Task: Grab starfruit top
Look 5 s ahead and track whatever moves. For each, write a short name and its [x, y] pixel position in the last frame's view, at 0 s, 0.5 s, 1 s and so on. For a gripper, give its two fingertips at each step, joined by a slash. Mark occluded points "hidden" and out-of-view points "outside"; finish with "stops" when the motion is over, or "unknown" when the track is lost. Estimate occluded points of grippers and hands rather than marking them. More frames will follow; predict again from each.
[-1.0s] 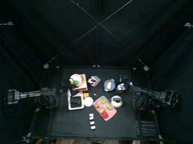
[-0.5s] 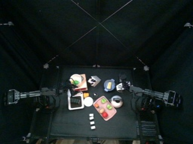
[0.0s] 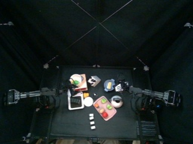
left gripper: [78, 87]/[77, 92] [80, 93]/[79, 99] [83, 98]/[82, 105] [91, 97]/[89, 105] [97, 97]/[94, 106] [100, 98]/[97, 106] [101, 99]/[97, 107] [102, 99]/[98, 107] stops
right gripper: [113, 86]/[113, 90] [111, 92]/[111, 97] [110, 96]/[110, 101] [113, 92]/[113, 97] [114, 91]/[114, 95] stops

